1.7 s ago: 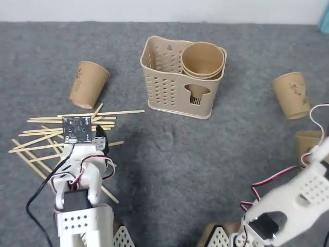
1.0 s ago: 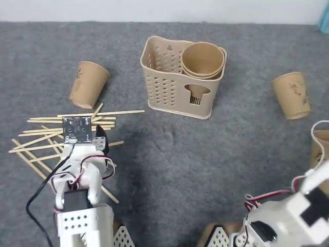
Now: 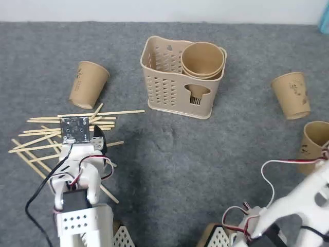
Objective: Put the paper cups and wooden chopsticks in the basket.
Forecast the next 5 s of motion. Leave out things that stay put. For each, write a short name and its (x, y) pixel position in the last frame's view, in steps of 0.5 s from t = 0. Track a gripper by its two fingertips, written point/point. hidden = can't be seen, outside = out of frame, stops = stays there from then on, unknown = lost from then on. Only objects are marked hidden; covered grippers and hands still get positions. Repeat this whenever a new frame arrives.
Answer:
brown paper cup: (315, 148) (311, 156) (309, 160) (305, 160) (285, 131) (256, 82) (221, 48) (209, 49) (206, 54) (203, 59) (203, 60)
right gripper: (325, 145)/(328, 149) (318, 156)/(328, 161) (315, 161)/(327, 166) (314, 164)/(322, 167) (299, 134)/(305, 136) (274, 83)/(280, 83) (239, 47)/(246, 46) (227, 51)/(233, 50) (231, 56)/(240, 56) (247, 57)/(262, 56) (286, 71)/(301, 73)

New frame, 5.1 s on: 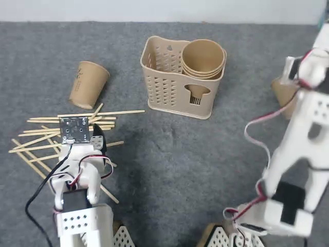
brown paper cup: (291, 96) (291, 96) (293, 100) (303, 115) (306, 135) (284, 141) (267, 144) (257, 144) (257, 144) (253, 144) (262, 125)
right gripper: (295, 75)/(309, 77) (292, 74)/(305, 76) (292, 82)/(303, 84) (311, 97)/(318, 100) (323, 122)/(325, 126) (302, 125)/(308, 129) (284, 128)/(292, 131) (269, 134)/(280, 133) (269, 141)/(281, 138) (267, 143)/(275, 141) (278, 125)/(284, 125)

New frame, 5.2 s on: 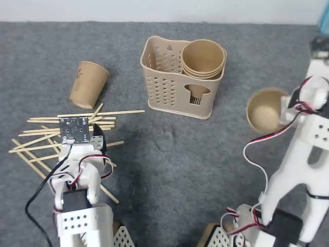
brown paper cup: (269, 112) (235, 55) (220, 53) (207, 53) (203, 57) stops
left gripper: (86, 125)/(95, 123) (86, 125)/(95, 123) (86, 125)/(95, 123) (86, 125)/(95, 123) (86, 125)/(95, 123) (86, 125)/(95, 123) (72, 123)/(82, 121) (60, 107)/(70, 104) (50, 113)/(60, 110) (41, 123)/(51, 120) (34, 117)/(44, 113)
right gripper: (286, 113)/(292, 113) (254, 58)/(261, 57) (237, 56)/(244, 56) (225, 50)/(235, 50) (233, 43)/(254, 43) (239, 113)/(258, 110) (238, 153)/(252, 150) (236, 164)/(247, 161) stops

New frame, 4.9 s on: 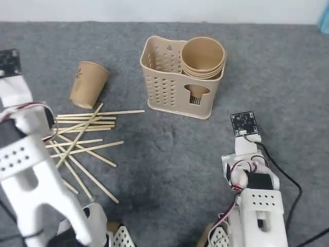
brown paper cup: (89, 85) (89, 85) (89, 85) (89, 85) (89, 85) (88, 85) (87, 85) (71, 100) (54, 118) (59, 131) (59, 132)
wooden chopstick: (101, 113) (101, 113) (101, 113) (101, 113) (101, 113) (101, 113) (101, 113) (99, 122) (98, 128) stops
pile of wooden chopsticks: (68, 146) (68, 146) (68, 146) (68, 146) (68, 146) (68, 146) (68, 146) (67, 149) (65, 157) (65, 161) (65, 161)
left gripper: (35, 120)/(45, 116) (31, 103)/(41, 100) (26, 86)/(36, 83) (29, 75)/(39, 72) (41, 64)/(50, 63) (64, 66)/(73, 66) (90, 72)/(99, 74) (68, 83)/(74, 84) (41, 100)/(47, 100) (48, 123)/(55, 126) (52, 128)/(63, 132)

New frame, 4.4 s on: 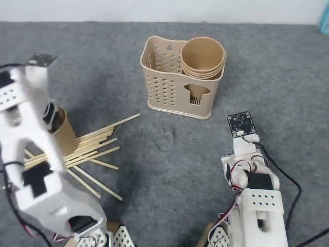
brown paper cup: (59, 131) (59, 132) (59, 133) (58, 134) (53, 135) (56, 117) (102, 51) (163, 20) (195, 28) (200, 43) (203, 52)
left gripper: (47, 122)/(53, 125) (51, 127)/(61, 131) (55, 131)/(69, 137) (58, 135)/(73, 142) (58, 138)/(63, 141) (52, 121)/(57, 123) (87, 51)/(93, 51) (147, 21)/(152, 21) (179, 28)/(186, 29) (186, 47)/(194, 50) (166, 69)/(178, 73)

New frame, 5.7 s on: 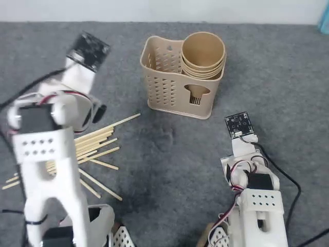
wooden chopstick: (99, 130) (99, 130) (99, 130) (96, 136) (70, 112) (72, 87) (81, 64) (135, 4) (158, 33) (162, 43) (166, 54)
pile of wooden chopsticks: (65, 161) (65, 161) (65, 161) (70, 171) (71, 174) stops
left gripper: (84, 105)/(104, 108) (110, 118)/(125, 125) (118, 115)/(130, 123) (116, 120)/(121, 123) (86, 90)/(90, 92) (74, 57)/(79, 58) (70, 26)/(75, 25) (113, 0)/(119, 0) (150, 0)/(155, 0) (97, 34)/(110, 31) (45, 67)/(65, 62)

